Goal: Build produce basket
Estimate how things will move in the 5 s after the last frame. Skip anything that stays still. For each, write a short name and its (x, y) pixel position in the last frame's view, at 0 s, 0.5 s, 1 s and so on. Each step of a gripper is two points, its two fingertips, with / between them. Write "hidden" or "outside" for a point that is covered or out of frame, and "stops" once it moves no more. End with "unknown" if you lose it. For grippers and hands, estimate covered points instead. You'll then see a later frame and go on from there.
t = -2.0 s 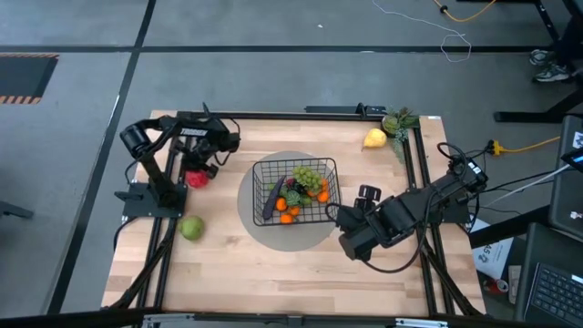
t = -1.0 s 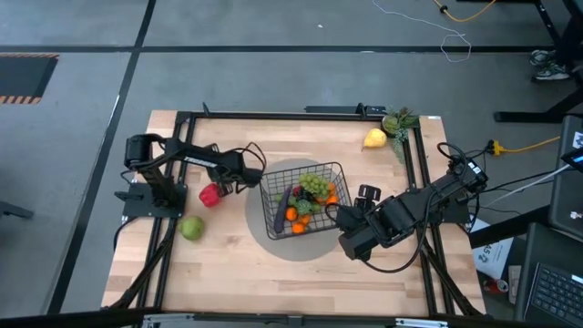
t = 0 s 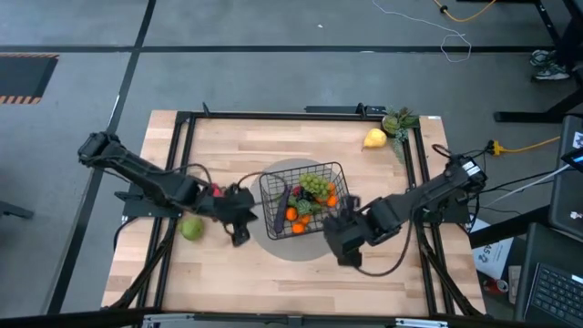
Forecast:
red bell pepper: (211, 194) (211, 194) (211, 194) (211, 194) hidden (210, 196) (210, 195) (210, 196) (208, 197) (208, 195) (230, 181)
black wire basket with produce: (305, 200) (305, 199) (300, 189) (299, 180) stops
round gray mat: (297, 210) (297, 210) (293, 200) (293, 190) stops
robot's left gripper: (260, 219)/(260, 219) (282, 253)/(282, 253) (281, 239)/(281, 239) (275, 218)/(275, 218) (232, 199)/(232, 199) (225, 178)/(227, 182) (222, 175)/(225, 183) (224, 183)/(228, 190) (223, 184)/(227, 191) (221, 187)/(224, 194) (222, 186)/(222, 187)
robot's right gripper: (337, 240)/(338, 225) (337, 248)/(336, 234) (328, 237)/(327, 223) (324, 233)/(324, 220) (348, 256)/(348, 243) (370, 244)/(371, 231) stops

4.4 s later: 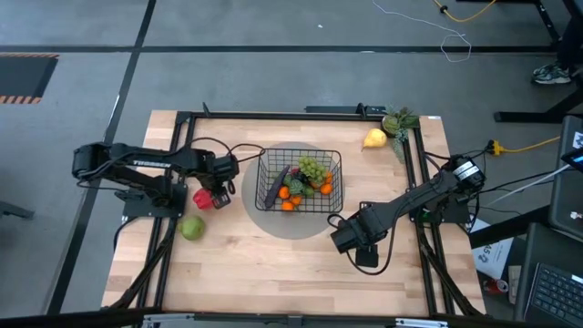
red bell pepper: (204, 198) (226, 184) (248, 170) (266, 159) (271, 164) (275, 168) stops
round green fruit: (191, 228) (191, 228) (191, 228) (191, 228) (191, 228) (191, 228) hidden hidden (221, 243) (234, 241) (281, 241)
robot's left gripper: (221, 187)/(224, 194) (222, 188)/(222, 188) (234, 154)/(234, 154) (265, 142)/(266, 142) (268, 140)/(273, 149) (214, 201)/(218, 209) (179, 221)/(185, 229) (211, 228)/(217, 234) (224, 238)/(229, 245) (214, 239)/(221, 243) (262, 253)/(266, 260)
robot's right gripper: (366, 245)/(367, 232) (366, 245)/(367, 232) (366, 246)/(367, 232) (366, 246)/(367, 232) (366, 246)/(367, 232) (362, 247)/(363, 233) (361, 250)/(362, 237) (366, 258)/(367, 244) (374, 265)/(375, 251) stops

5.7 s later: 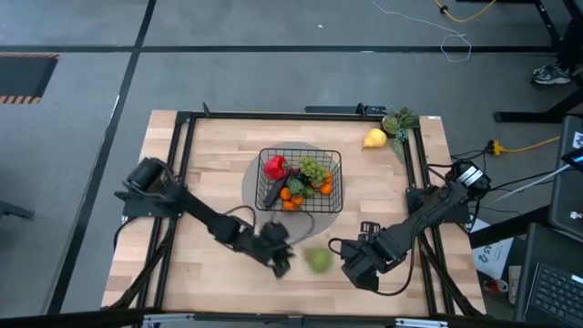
round green fruit: (318, 260) (384, 286) hidden hidden hidden hidden hidden hidden hidden hidden hidden
robot's left gripper: (293, 250)/(296, 256) (260, 222)/(263, 228) (243, 203)/(247, 209) (214, 197)/(218, 202) stops
robot's right gripper: (360, 265)/(362, 251) (376, 271)/(380, 257) (401, 288)/(404, 274) (378, 294)/(377, 279) (379, 302)/(379, 288) (380, 307)/(379, 292) (381, 310)/(379, 295) (383, 312)/(381, 298) (382, 305)/(382, 304) (371, 282)/(371, 282) (314, 224)/(314, 224)

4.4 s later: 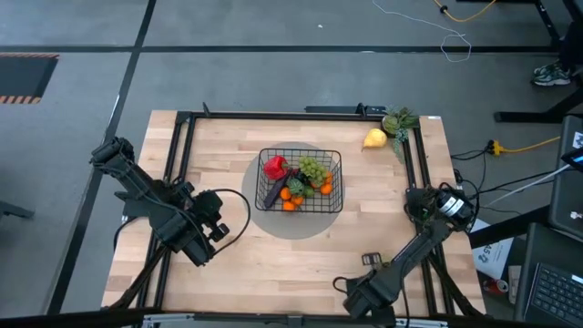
yellow pear: (374, 138) (374, 138) (374, 138) (374, 138) (374, 138) (374, 138) (374, 138) (374, 140) (375, 149) (375, 158) (376, 179)
robot's right gripper: (378, 289)/(378, 289) (321, 237)/(321, 237) (308, 198)/(308, 198) (307, 183)/(307, 175) (328, 167)/(328, 156) (351, 131)/(355, 119) (366, 104)/(373, 95) (362, 129)/(369, 124) (370, 128)/(378, 124) (364, 146)/(372, 143) (353, 167)/(358, 162)

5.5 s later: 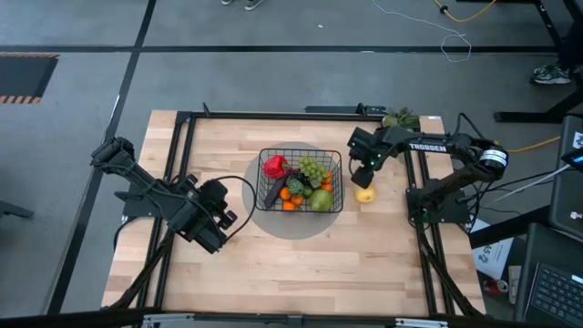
yellow pear: (364, 193) (363, 193) (373, 190) (377, 192) (374, 192) (370, 191) (370, 190) (376, 190) (382, 190) hidden hidden
robot's right gripper: (362, 177)/(367, 170) (353, 175)/(360, 171) (358, 179)/(364, 173) (362, 185)/(368, 179) (364, 180)/(370, 174) (365, 181)/(368, 173) (357, 187)/(362, 179) (366, 198)/(370, 189) (383, 206)/(388, 197) (394, 191)/(399, 183) (373, 185)/(378, 176)

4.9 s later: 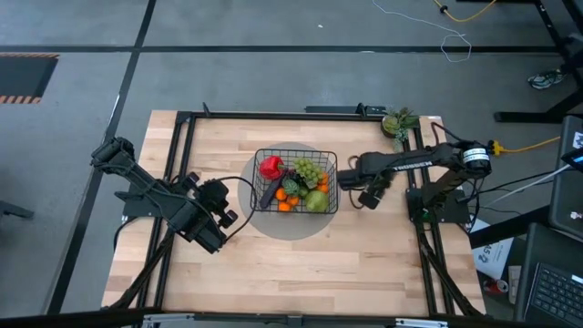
yellow pear: hidden (381, 178) (381, 178) (381, 178) (381, 178) (373, 165) (349, 156) (317, 155) (305, 149) (305, 155) (305, 155)
robot's left gripper: (220, 183)/(225, 188) (220, 183)/(226, 188) (220, 183)/(226, 188) (221, 181)/(226, 185) (220, 182)/(225, 186) (220, 182)/(225, 187) (220, 182)/(225, 187) (220, 182)/(226, 187) (218, 163)/(222, 166) (213, 160)/(213, 160) (224, 176)/(224, 176)
robot's right gripper: (384, 189)/(389, 181) (362, 172)/(367, 164) (362, 175)/(366, 168) (363, 177)/(367, 170) (366, 177)/(366, 177) (370, 161)/(370, 161) (347, 143)/(347, 143) (300, 144)/(300, 144) (297, 148)/(297, 148) (297, 146)/(297, 146) (292, 150)/(292, 150)

